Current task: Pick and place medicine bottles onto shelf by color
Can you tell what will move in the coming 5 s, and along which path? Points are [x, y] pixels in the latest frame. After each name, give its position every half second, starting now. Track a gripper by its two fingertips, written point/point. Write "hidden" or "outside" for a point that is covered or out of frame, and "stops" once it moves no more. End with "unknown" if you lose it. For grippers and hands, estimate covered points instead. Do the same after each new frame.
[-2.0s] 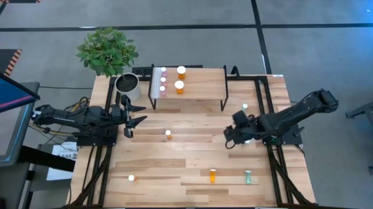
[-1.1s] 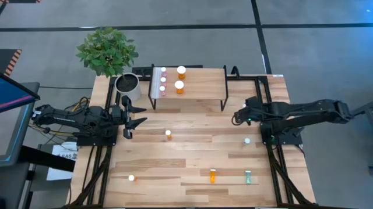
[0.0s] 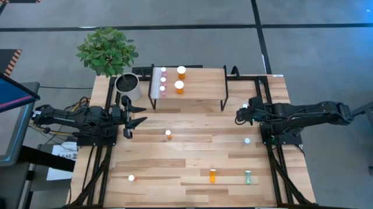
robot's right gripper: [239, 109]/[247, 107] [239, 108]/[248, 106] [240, 108]/[248, 106] [242, 103]/[251, 103] [242, 103]/[250, 103] [240, 105]/[249, 104] [240, 105]/[247, 105] [241, 106]/[245, 106] [237, 97]/[242, 97] [231, 80]/[236, 79] [211, 67]/[216, 65]

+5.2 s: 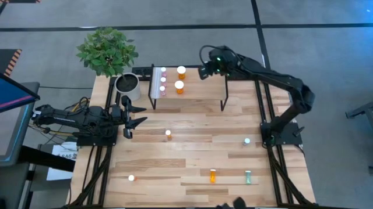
robot's right gripper: [203, 65]/[208, 63] [196, 68]/[200, 65] [196, 72]/[200, 70] [196, 73]/[200, 71] [194, 74]/[198, 71] [195, 75]/[198, 72] [196, 75]/[200, 72] [195, 76]/[201, 71] [195, 74]/[202, 69] [196, 83]/[203, 77] [212, 114]/[220, 105]

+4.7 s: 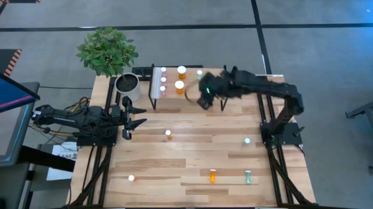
robot's right gripper: [203, 94]/[210, 86] [213, 128]/[221, 119] [219, 144]/[225, 138] [209, 147]/[211, 140] [214, 144]/[217, 138] [217, 147]/[221, 141] [221, 146]/[225, 141] [242, 141]/[249, 136] stops

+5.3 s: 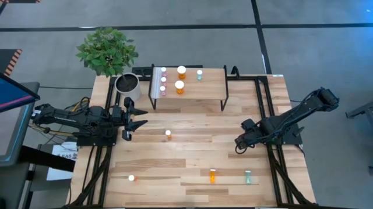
robot's right gripper: [244, 141]/[250, 138] [244, 142]/[250, 139] [245, 142]/[250, 140] [244, 142]/[248, 140] [227, 130]/[232, 128] [215, 100]/[218, 98] [204, 87]/[208, 85] [201, 84]/[204, 81] stops

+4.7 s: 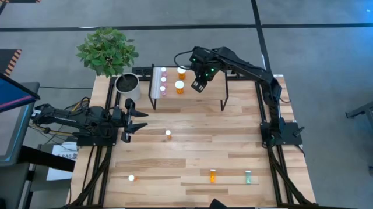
robot's right gripper: [199, 84]/[202, 80] [200, 87]/[203, 82] [198, 87]/[201, 82] [199, 89]/[202, 85] [202, 85]/[205, 81] [206, 89]/[210, 85] [229, 139]/[233, 135] [245, 171]/[251, 168] [245, 177]/[252, 175] [243, 171]/[249, 171] [245, 173]/[251, 172]

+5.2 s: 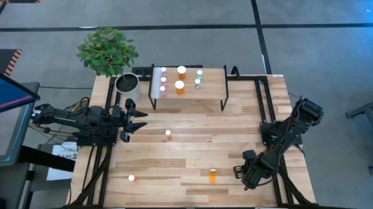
green medicine bottle: hidden hidden hidden [211, 109] [202, 101] [195, 94] [199, 93] [202, 92] [202, 91] [203, 91] [199, 93]
robot's right gripper: [246, 172]/[251, 171] [240, 168]/[244, 167] [222, 140]/[225, 139] [207, 102]/[210, 100] [191, 91]/[194, 88] [195, 92]/[198, 89] [201, 91]/[204, 89] [199, 90]/[201, 88] [200, 91]/[203, 88] [199, 89]/[202, 86] [194, 91]/[197, 89]

